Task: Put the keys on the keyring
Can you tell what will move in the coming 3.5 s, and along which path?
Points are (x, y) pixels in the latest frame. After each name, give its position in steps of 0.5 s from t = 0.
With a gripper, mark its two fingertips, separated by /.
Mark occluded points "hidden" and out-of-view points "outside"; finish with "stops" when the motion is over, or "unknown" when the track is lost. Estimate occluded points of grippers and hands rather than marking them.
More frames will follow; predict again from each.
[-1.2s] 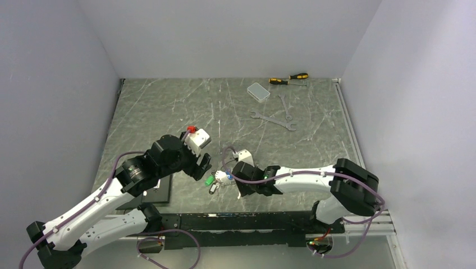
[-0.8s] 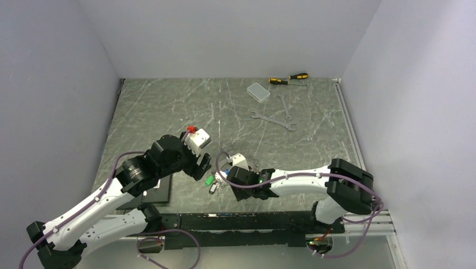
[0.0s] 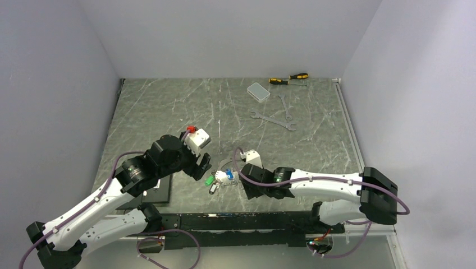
robot's left gripper: (198, 151)/(211, 165) (198, 151)/(211, 165) (197, 151)/(211, 165) (197, 151)/(210, 164) (183, 145)/(203, 159) (179, 143)/(199, 156) (176, 142)/(197, 155) (162, 140)/(186, 149)
robot's right gripper: (247, 190)/(257, 186) (243, 187)/(247, 185) (244, 189)/(248, 187) (241, 194)/(251, 188) (242, 210)/(253, 201) (238, 212)/(254, 198) (245, 182)/(264, 171) (265, 157)/(287, 148)

